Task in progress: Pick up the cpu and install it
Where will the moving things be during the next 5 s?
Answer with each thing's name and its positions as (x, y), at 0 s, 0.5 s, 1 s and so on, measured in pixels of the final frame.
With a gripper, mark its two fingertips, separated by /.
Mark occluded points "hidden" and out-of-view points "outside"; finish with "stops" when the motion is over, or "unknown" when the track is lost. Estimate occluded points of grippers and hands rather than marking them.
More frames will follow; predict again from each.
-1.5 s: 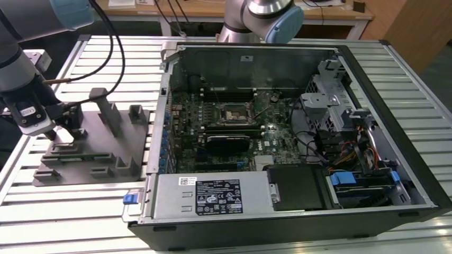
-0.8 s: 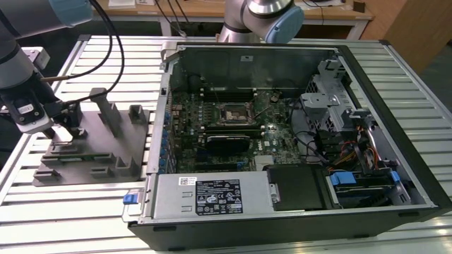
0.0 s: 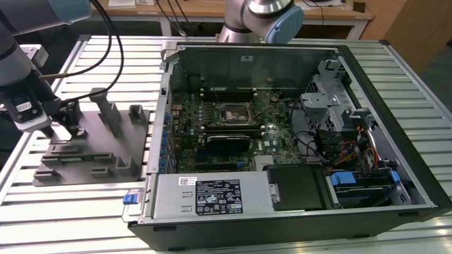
silver square CPU: (61, 133) (60, 132) (59, 131) (59, 131) (58, 130) (58, 129) (57, 128) (56, 128) stops
gripper: (78, 137)/(57, 138) (77, 136)/(56, 137) (76, 135)/(55, 136) (76, 134)/(55, 135) (75, 133)/(54, 134) (74, 133)/(53, 134) stops

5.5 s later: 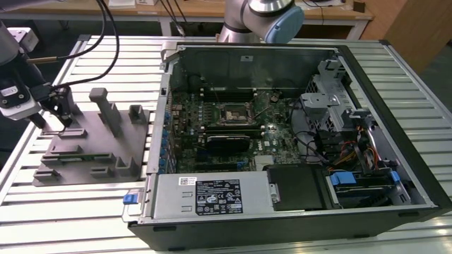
silver square CPU: (53, 124) (52, 122) (50, 121) (49, 119) (47, 117) (45, 115) (42, 113) (39, 109) (36, 106) (33, 102) (30, 99)
gripper: (71, 128)/(49, 129) (70, 126)/(48, 127) (68, 125)/(47, 126) (67, 123)/(45, 124) (66, 121)/(43, 122) (64, 119)/(41, 120) (62, 116)/(39, 117) (59, 113)/(36, 114) (57, 110)/(33, 111) (55, 107)/(30, 108) (52, 104)/(27, 105)

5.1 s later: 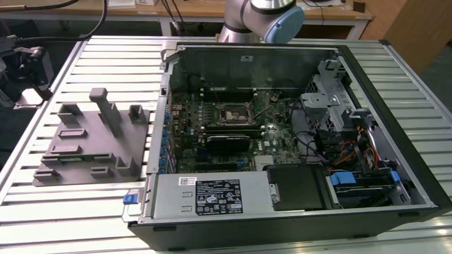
silver square CPU: (30, 98) (26, 95) (22, 90) (18, 86) (21, 84) (24, 82) (27, 80) (30, 78) (35, 78) (39, 78) (44, 78)
gripper: (51, 103)/(26, 104) (48, 99)/(23, 100) (45, 95)/(20, 96) (42, 92)/(16, 92) (39, 87)/(12, 88) (38, 84)/(11, 85) (47, 84)/(20, 85) (53, 84)/(26, 85) (59, 84)/(32, 85) (63, 84)/(36, 85) (67, 84)/(41, 85)

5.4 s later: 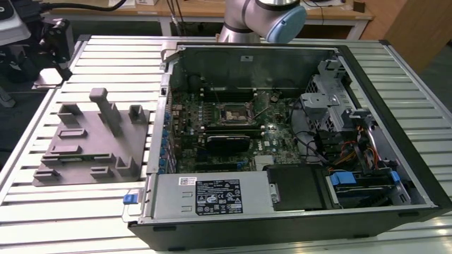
silver square CPU: (48, 78) (53, 78) (58, 78) (63, 78) (68, 78) (73, 78) (79, 78) (84, 77) (87, 77) (91, 77) (95, 77)
gripper: (71, 84)/(44, 85) (75, 84)/(49, 85) (79, 84)/(53, 85) (83, 84)/(57, 85) (87, 84)/(61, 85) (92, 84)/(66, 84) (99, 84)/(73, 84) (103, 83)/(77, 84) (107, 83)/(81, 84) (110, 83)/(85, 84) (114, 83)/(88, 84)

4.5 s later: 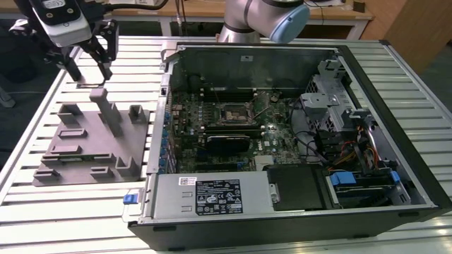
silver square CPU: (91, 77) (95, 77) (98, 77) (102, 77) (106, 77) (108, 77) (111, 77) (113, 77) (116, 77) stops
gripper: (110, 83)/(85, 84) (114, 83)/(88, 84) (117, 84)/(92, 84) (121, 83)/(96, 84) (124, 83)/(98, 84) (126, 83)/(100, 84) (129, 83)/(104, 84) (132, 83)/(106, 84) (133, 83)/(108, 84) stops

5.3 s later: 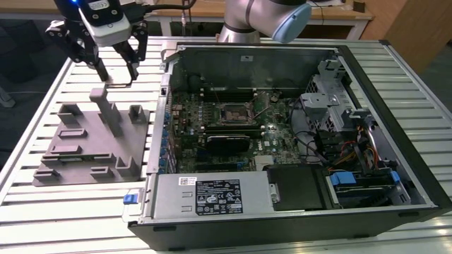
silver square CPU: (119, 77) (121, 77) (123, 77) (124, 77) (126, 77) (128, 77) (129, 77) (131, 77) (132, 77) stops
gripper: (136, 83)/(111, 84) (138, 83)/(112, 84) (140, 83)/(115, 84) (142, 83)/(117, 84) (143, 83)/(118, 84) (145, 83)/(120, 84) (146, 83)/(121, 84) (147, 83)/(122, 84) (149, 83)/(124, 84) stops

